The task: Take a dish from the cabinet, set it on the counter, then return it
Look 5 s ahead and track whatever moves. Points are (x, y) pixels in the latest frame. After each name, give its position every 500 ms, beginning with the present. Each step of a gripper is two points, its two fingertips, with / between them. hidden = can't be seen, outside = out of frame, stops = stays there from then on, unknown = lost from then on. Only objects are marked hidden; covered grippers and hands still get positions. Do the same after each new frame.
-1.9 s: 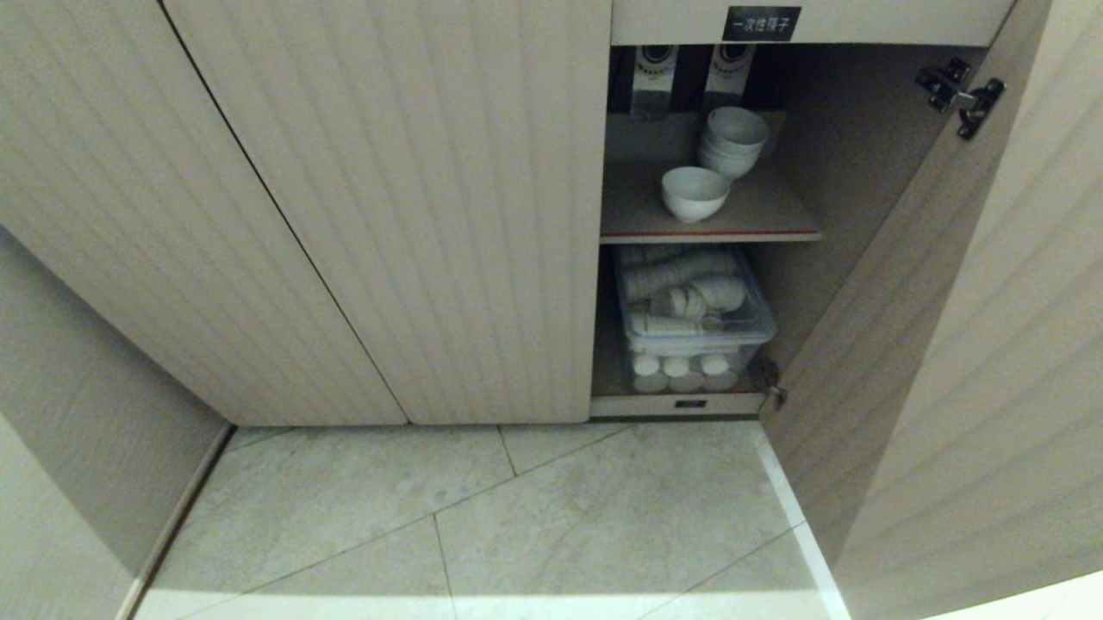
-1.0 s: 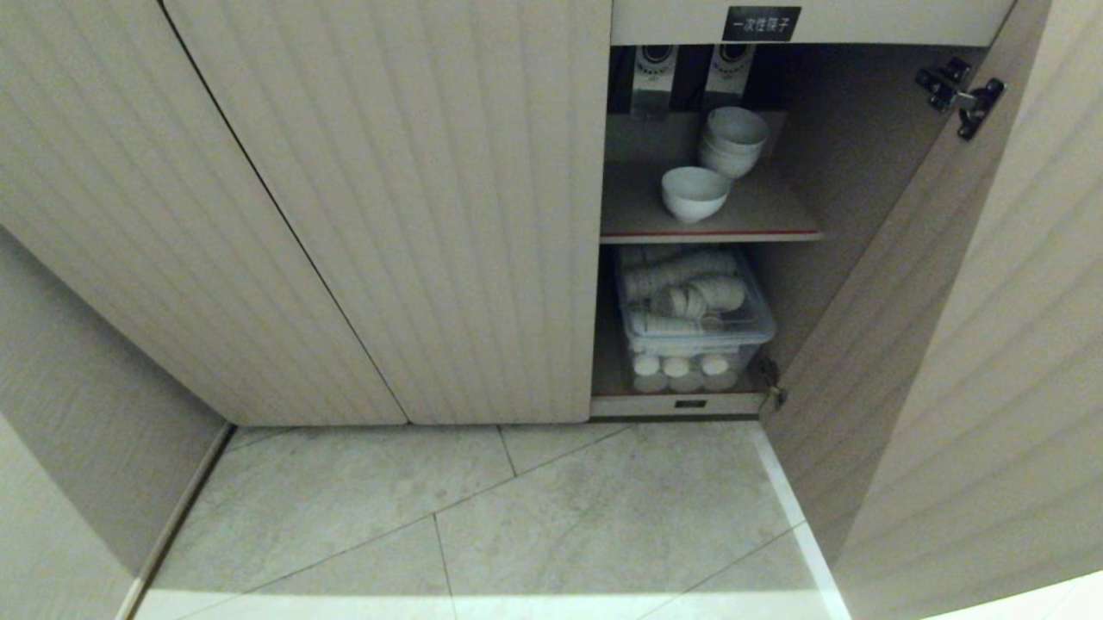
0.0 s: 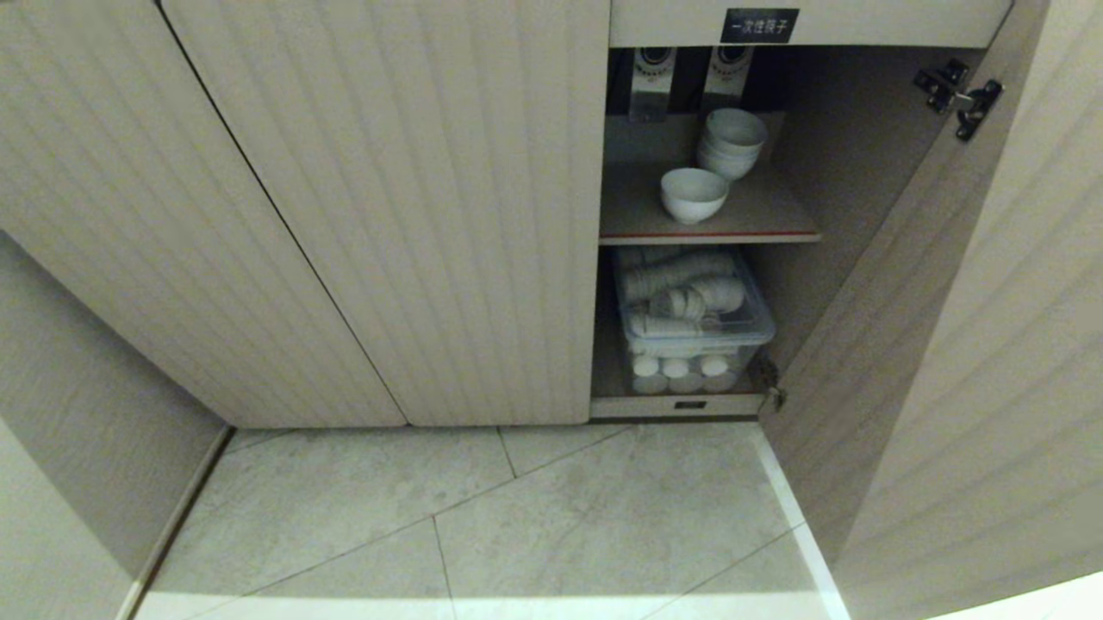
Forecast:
white bowl: (693, 195) (723, 195) (724, 195) (723, 196) (722, 196) (725, 202) (738, 228) (756, 259) (769, 282) stops

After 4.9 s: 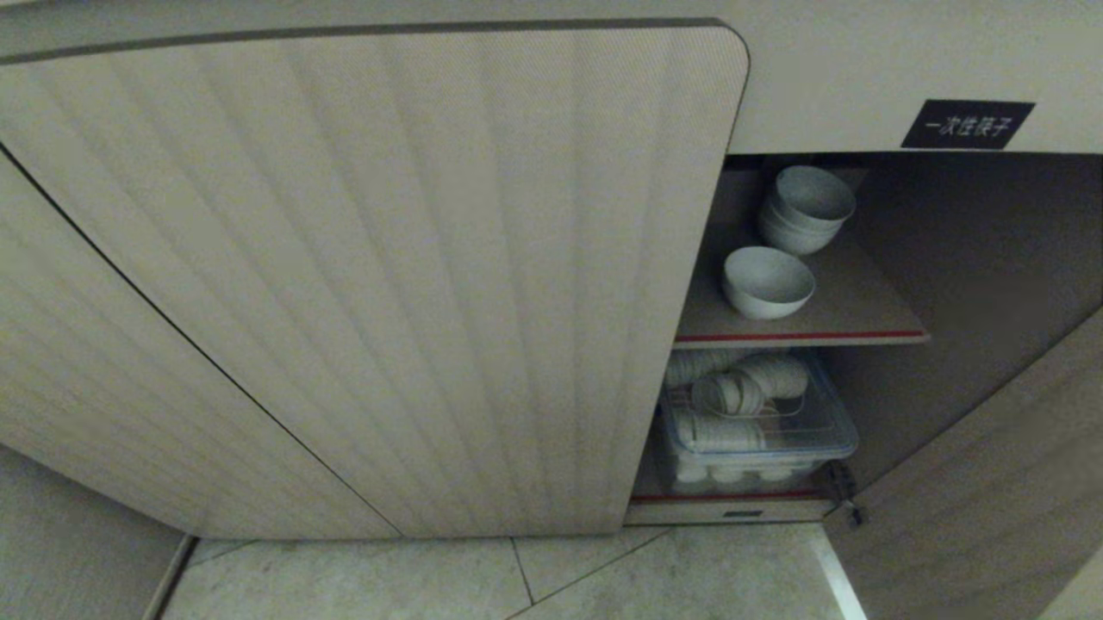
robot's right gripper: outside outside outside outside (926, 512)/(929, 510) (833, 427)/(836, 426) (821, 383)/(823, 383) (818, 328)/(820, 329) (810, 311)/(811, 312) (808, 295)/(810, 296) (802, 289)/(822, 303)

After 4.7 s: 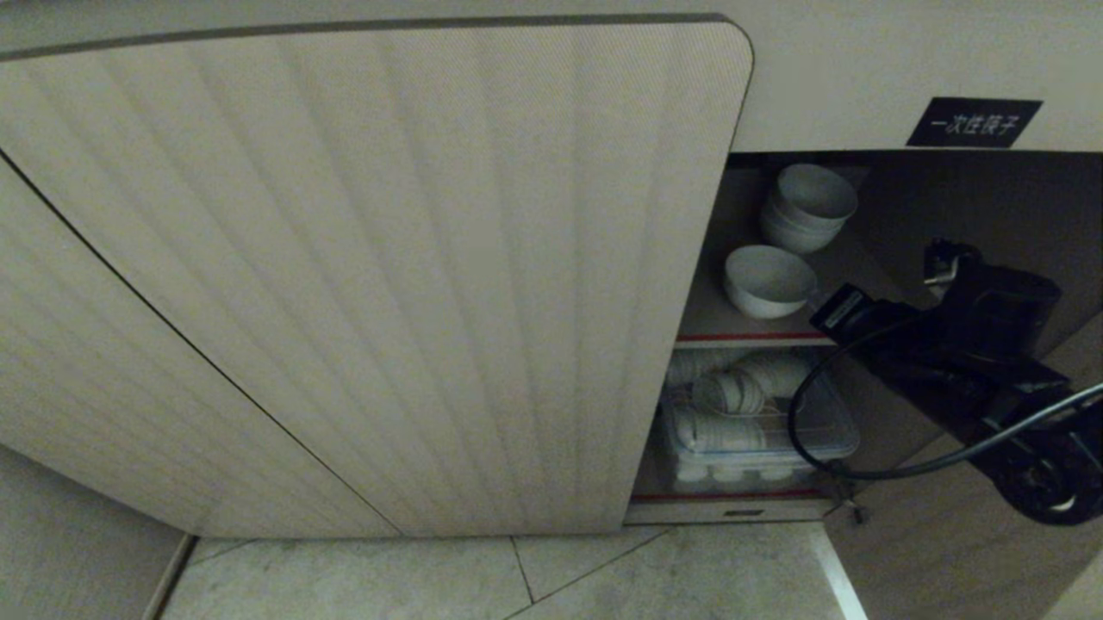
robot's right gripper: (808, 294)/(810, 296) (798, 287)/(827, 308) (795, 283)/(841, 315) (798, 279)/(851, 316) (788, 286)/(846, 321) (783, 275)/(840, 310) (779, 273)/(839, 306) (776, 270)/(836, 302) (771, 274)/(831, 306) (768, 271)/(826, 305) (765, 267)/(823, 303)

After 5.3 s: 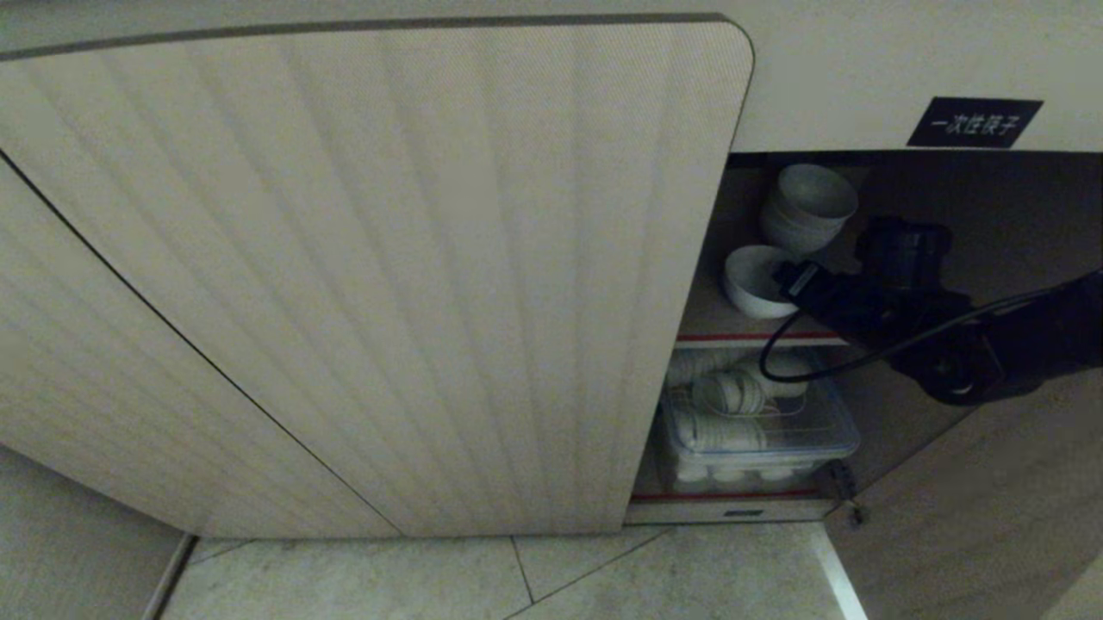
white bowl: (769, 282) (769, 282) (769, 282) (769, 282) (769, 281) (770, 276) (769, 271) (769, 266) (776, 270) (783, 275) (791, 281)
robot's right gripper: (765, 267)/(822, 303) (764, 273)/(821, 311) (763, 275)/(819, 313) (760, 276)/(816, 314) (762, 280)/(813, 314) (777, 282)/(794, 295) (783, 281)/(788, 284) (785, 286)/(790, 290) (791, 304)/(796, 308) (798, 312)/(802, 316) (805, 313)/(809, 317)

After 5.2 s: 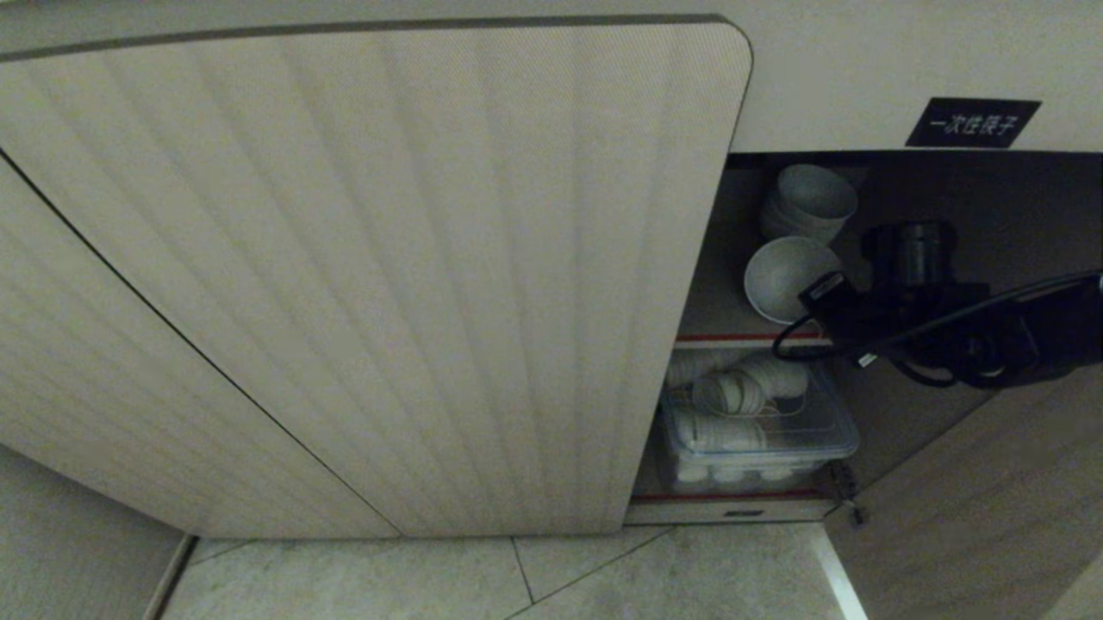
white bowl: (793, 281) (801, 271) (798, 281) (797, 289) (799, 294) (802, 299) (806, 314) (819, 352) (855, 430) (896, 517) (937, 605)
robot's right gripper: (807, 309)/(811, 314) (810, 301)/(813, 307) (806, 314)/(809, 319) (805, 323)/(808, 328) (807, 327)/(810, 333) (809, 334)/(812, 339) (813, 352)/(816, 358) (829, 387)/(834, 393) (863, 449)/(868, 455) (920, 552)/(927, 555) outside

